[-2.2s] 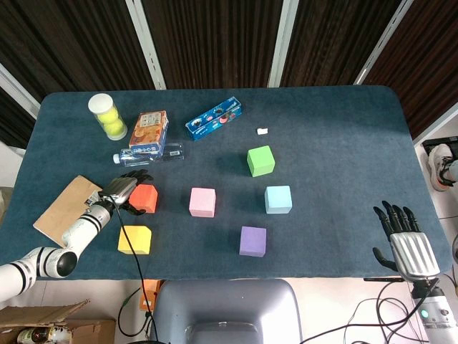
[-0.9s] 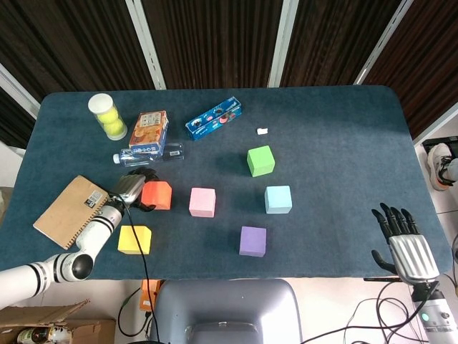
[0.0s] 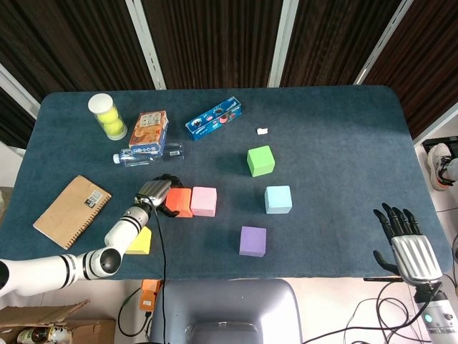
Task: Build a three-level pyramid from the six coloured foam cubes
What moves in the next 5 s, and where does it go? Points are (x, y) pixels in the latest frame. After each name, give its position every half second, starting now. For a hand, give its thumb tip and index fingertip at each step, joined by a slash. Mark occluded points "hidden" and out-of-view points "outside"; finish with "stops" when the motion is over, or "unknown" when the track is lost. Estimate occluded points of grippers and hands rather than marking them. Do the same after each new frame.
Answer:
left robot hand: (178, 213)/(182, 186) (179, 210)/(183, 184) (180, 210)/(183, 183) (181, 212)/(185, 183) (179, 216)/(186, 182) (144, 226)/(151, 183) (74, 244)/(80, 193) (41, 255)/(37, 204) (38, 257)/(32, 205) stops
right robot hand: (374, 252)/(374, 210) (376, 251)/(376, 210) (377, 251)/(377, 209) (377, 250)/(378, 209) (377, 250)/(379, 208) (359, 241)/(358, 199) (318, 222)/(315, 181) (230, 219)/(225, 179) (211, 215)/(209, 178) (208, 213)/(208, 184) (208, 212)/(207, 184)

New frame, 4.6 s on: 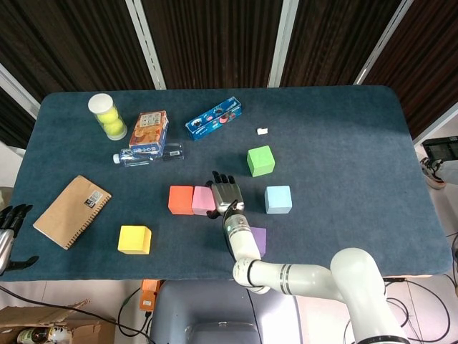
light blue foam cube: (278, 199) (278, 199) (278, 199) (278, 199) (278, 199) (278, 199) (278, 199) (278, 199) (278, 199) (274, 198) (257, 198)
right robot hand: (208, 212)/(208, 184) (208, 212)/(207, 184) (207, 211)/(205, 184) (206, 210)/(204, 183) (206, 211)/(203, 183) (205, 212)/(201, 178) (212, 211)/(207, 173) (256, 213)/(250, 174) (281, 214)/(275, 177) (278, 211)/(275, 180) (260, 210)/(258, 182)

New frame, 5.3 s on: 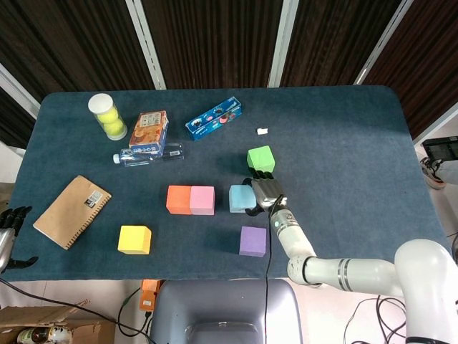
light blue foam cube: (243, 199) (238, 199) (236, 200) (233, 199) (230, 200) (226, 201) (225, 200) (223, 201) stops
right robot hand: (245, 210)/(243, 183) (240, 211)/(240, 183) (238, 211)/(238, 184) (235, 210)/(235, 183) (232, 210)/(232, 184) (228, 211)/(228, 185) (227, 211)/(227, 185) (225, 211)/(225, 185) (223, 212)/(223, 186) (222, 213)/(221, 183) (224, 213)/(223, 176)

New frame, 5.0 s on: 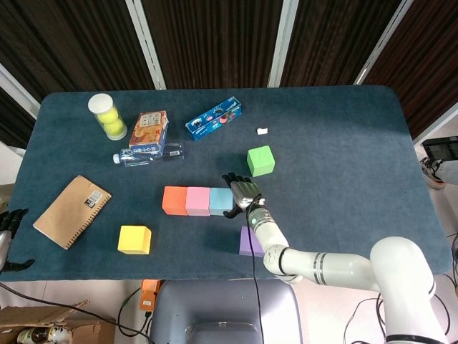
yellow foam cube: (135, 239) (135, 239) (135, 239) (135, 239) (135, 239) (137, 235) (145, 215) (171, 193) (179, 191) stops
left robot hand: (34, 261)/(28, 209) (67, 272)/(68, 220) (109, 272)/(115, 221) (127, 261)/(134, 217) (132, 256)/(138, 221) (137, 249)/(142, 218) (145, 230)/(148, 195) (171, 207)/(176, 175) (179, 204)/(185, 173) stops
right robot hand: (224, 213)/(223, 176) (262, 208)/(260, 166) (306, 209)/(304, 166) (315, 212)/(312, 170) (320, 211)/(317, 169) (324, 210)/(322, 168) (327, 207)/(325, 165) (326, 199)/(326, 157) (329, 194)/(330, 153) stops

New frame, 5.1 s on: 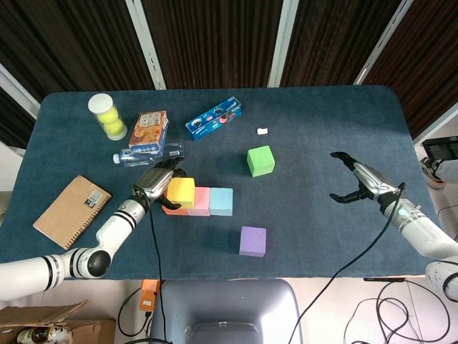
left robot hand: (180, 206)/(186, 176) (181, 204)/(187, 174) (181, 203)/(188, 173) (179, 203)/(189, 171) (178, 204)/(189, 169) (171, 208)/(182, 171) (130, 227)/(140, 183) (65, 262)/(68, 213) (24, 282)/(19, 233) (16, 287)/(7, 238) (17, 289)/(9, 239)
right robot hand: (330, 194)/(331, 154) (333, 195)/(334, 155) (335, 195)/(336, 155) (335, 195)/(336, 155) (335, 195)/(336, 154) (335, 195)/(336, 153) (321, 199)/(320, 155) (257, 204)/(256, 161) (198, 210)/(199, 168) (189, 204)/(191, 167) (189, 202)/(191, 172)

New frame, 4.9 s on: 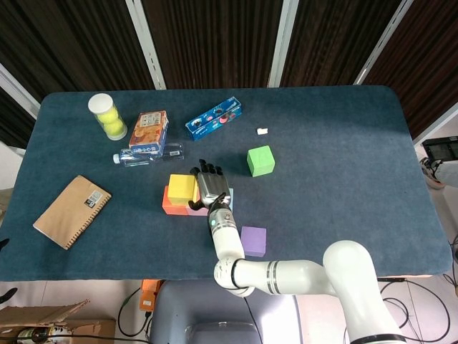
left robot hand: (17, 289)/(9, 239) (17, 290)/(9, 240) (17, 289)/(8, 239) (21, 290)/(12, 240) (22, 289)/(14, 239) (23, 289)/(15, 239) (23, 289)/(16, 239) (23, 290)/(16, 240) (23, 288)/(16, 239) (31, 286)/(25, 237) (31, 289)/(26, 241)
right robot hand: (190, 202)/(191, 172) (188, 201)/(190, 173) (187, 202)/(188, 174) (189, 204)/(191, 175) (191, 204)/(192, 175) (192, 204)/(192, 175) (192, 204)/(193, 176) (192, 206)/(195, 166) (208, 204)/(207, 163) (266, 231)/(263, 188) (266, 253)/(263, 212)

